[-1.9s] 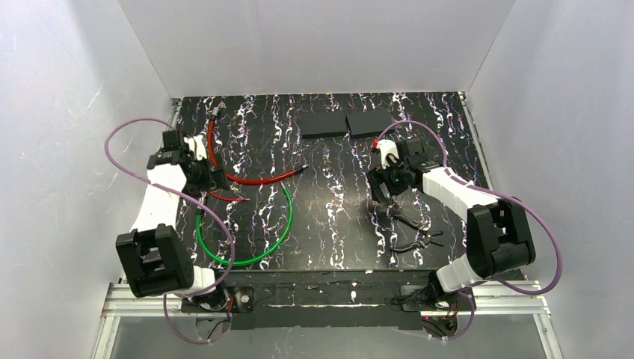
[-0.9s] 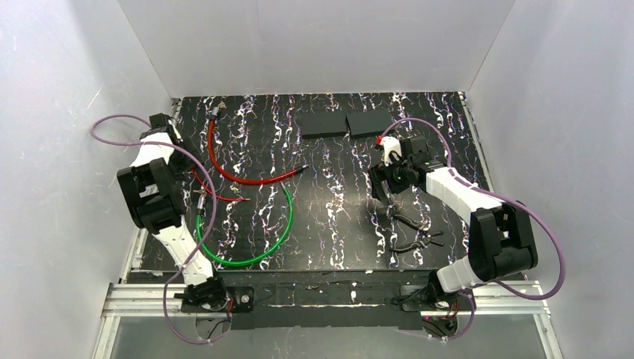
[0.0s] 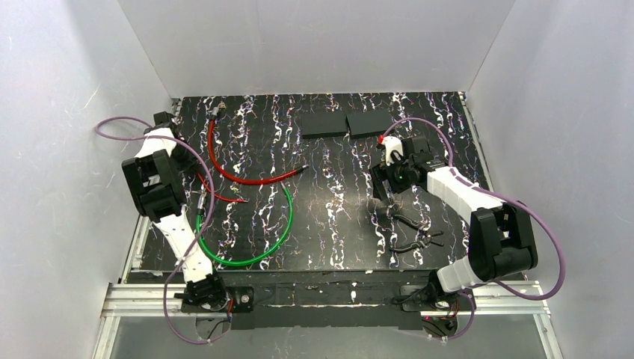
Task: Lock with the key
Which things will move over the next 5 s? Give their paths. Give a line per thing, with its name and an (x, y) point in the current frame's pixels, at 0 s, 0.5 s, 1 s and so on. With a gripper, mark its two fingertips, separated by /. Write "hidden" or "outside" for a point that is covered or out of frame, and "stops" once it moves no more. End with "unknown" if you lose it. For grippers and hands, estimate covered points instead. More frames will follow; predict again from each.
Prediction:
red cable padlock: (212, 184) (218, 170) (248, 159) (269, 180) (286, 198) (286, 206) (289, 206) (294, 206) (301, 205) stops
left gripper: (187, 166)/(193, 161) (199, 155)/(204, 150) (236, 140)/(243, 137) (274, 167)/(280, 164) (303, 192)/(310, 188) (300, 205)/(307, 201) (303, 211)/(309, 207) (311, 217)/(317, 212) (322, 220)/(328, 214) (323, 220)/(329, 214) (325, 240)/(332, 233)
right gripper: (379, 199)/(389, 195) (379, 198)/(389, 194) (377, 189)/(388, 193) (377, 186)/(386, 190) (376, 183)/(384, 187) (375, 186)/(382, 190) (360, 193)/(368, 197) (346, 203)/(354, 207) (337, 212)/(344, 219) (335, 212)/(342, 220) (336, 204)/(343, 210)

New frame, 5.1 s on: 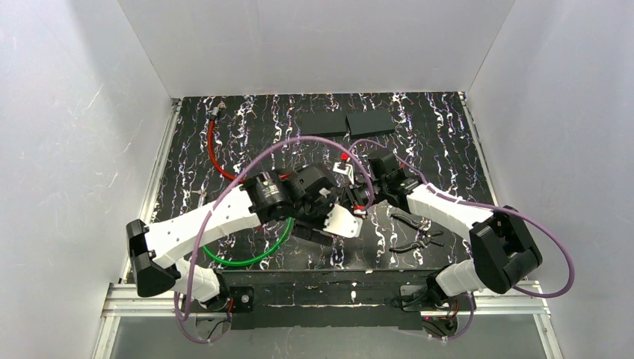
red cable padlock: (304, 201) (309, 182) (310, 182) (310, 181) (306, 160) (306, 144) (310, 139) stops
small silver key: hidden (350, 205) (351, 206) (351, 206) (337, 185) (325, 175) (319, 175) stops
left gripper: (326, 245)/(333, 238) (266, 208)/(289, 190) (259, 199)/(280, 187) (255, 189)/(272, 184) (276, 174)/(280, 171) (289, 154)/(291, 151) (299, 141)/(300, 137) (304, 138)/(305, 134) (307, 139)/(308, 135) (309, 142)/(310, 138) (309, 146)/(310, 142)
right gripper: (337, 202)/(344, 208) (337, 196)/(342, 203) (338, 197)/(343, 204) (338, 196)/(343, 203) (330, 175)/(334, 181) (320, 165)/(323, 171) (315, 164)/(318, 170) stops

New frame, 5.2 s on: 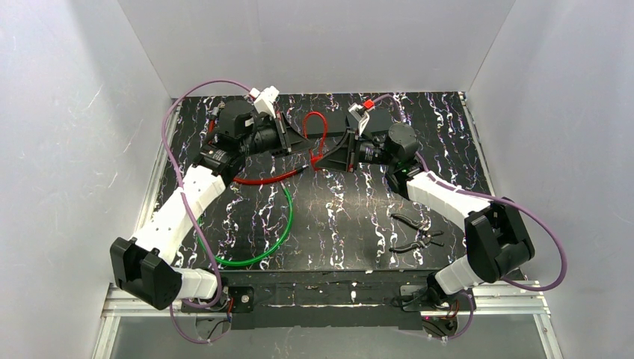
red cable padlock: (315, 139) (316, 137) (318, 132) (316, 137) (311, 141) (310, 142) (309, 142) (303, 141) (293, 140) (286, 139) (283, 139)
small silver key: (317, 173) (319, 171) (323, 166) (322, 171) (318, 176) (317, 177) (316, 177) (313, 173) (308, 167) (303, 164) (300, 164)
left gripper: (309, 148)/(310, 144) (307, 141)/(308, 137) (303, 130)/(304, 126) (308, 141)/(308, 136) (313, 149)/(313, 144) (317, 152)/(317, 147) (321, 155)/(322, 149) (317, 154)/(318, 148) (305, 150)/(306, 144) (297, 147)/(299, 141) (295, 146)/(296, 140)
right gripper: (314, 162)/(316, 168) (316, 159)/(318, 165) (320, 154)/(323, 160) (318, 159)/(321, 165) (315, 164)/(318, 170) (314, 165)/(317, 171) (313, 165)/(316, 171) (312, 161)/(315, 167) (309, 155)/(314, 161) (303, 158)/(307, 165) (297, 163)/(301, 171)

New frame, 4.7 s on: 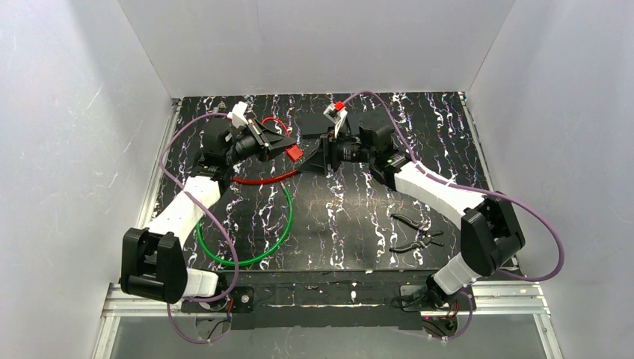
red cable padlock: (283, 139) (283, 139) (285, 136) (287, 135) (289, 135) (288, 135) (285, 137) (286, 144) (294, 146) stops
small silver key: (300, 164) (300, 164) (301, 164) (303, 165) (304, 166) (303, 166) (300, 167) (298, 172) (302, 178) stops
left gripper: (295, 146)/(296, 140) (295, 146)/(296, 140) (297, 144)/(298, 139) (300, 144)/(301, 138) (302, 144)/(303, 138) (302, 144)/(303, 139) (297, 146)/(298, 141) (299, 152)/(300, 148) (306, 157)/(306, 151) (310, 158)/(310, 152) (312, 157)/(312, 151)

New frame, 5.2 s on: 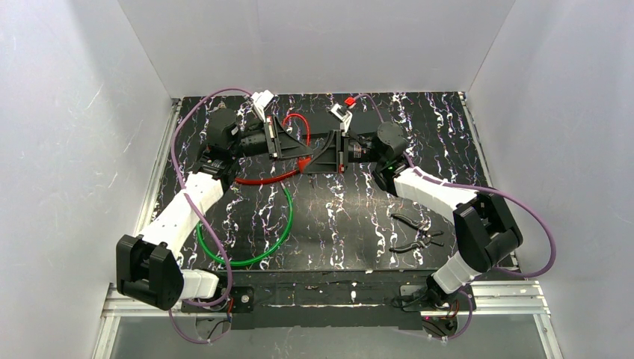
red cable padlock: (298, 143) (302, 144) (303, 145) (303, 146) (307, 136) (329, 103) (325, 109) stops
small silver key: (305, 176) (310, 178) (312, 180) (311, 181) (310, 172) (320, 134) (317, 141) stops
left gripper: (312, 156)/(313, 150) (305, 139)/(305, 134) (302, 134)/(302, 129) (302, 134)/(302, 129) (304, 129)/(304, 124) (305, 133)/(305, 128) (315, 143)/(314, 138) stops
right gripper: (302, 167)/(304, 174) (306, 168)/(308, 175) (306, 169)/(308, 176) (305, 170)/(307, 177) (305, 156)/(308, 162) (318, 121)/(321, 127) (314, 127)/(317, 133) stops

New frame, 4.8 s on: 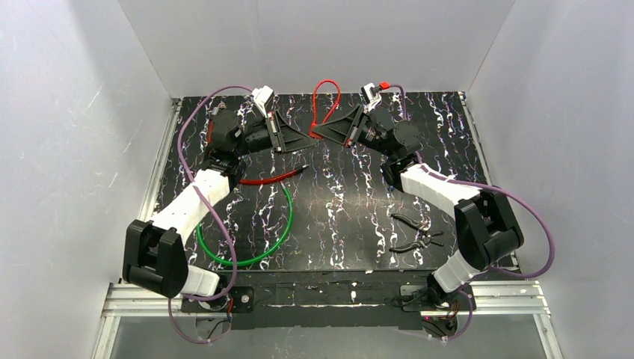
red cable padlock: (324, 109) (324, 108) (322, 111) (325, 113) (328, 115) (354, 131) (366, 159) (368, 163) stops
small silver key: (317, 142) (317, 143) (318, 145) (320, 155) (321, 163) (315, 165) (341, 166) (350, 157) (355, 150) hidden (334, 202)
blue and red screwdriver: (396, 178) (396, 178) (396, 178) (396, 178) (396, 178) (396, 178) (396, 178) (396, 178) (396, 178) (411, 181) (419, 183)
left gripper: (318, 144)/(317, 141) (319, 144)/(318, 141) (318, 146)/(317, 143) (319, 156)/(318, 153) (319, 166)/(319, 163) (313, 166)/(313, 163) (340, 165)/(341, 162) (349, 156)/(350, 153) (355, 149)/(355, 146) (364, 155)/(365, 152) (354, 156)/(365, 152)
right gripper: (313, 127)/(316, 133) (312, 127)/(315, 133) (311, 130)/(314, 136) (313, 130)/(316, 136) (315, 131)/(318, 137) (346, 149)/(349, 155) (362, 172)/(365, 178) (364, 172)/(371, 179) (370, 166)/(381, 176) (376, 157)/(386, 165) (377, 156)/(386, 163)

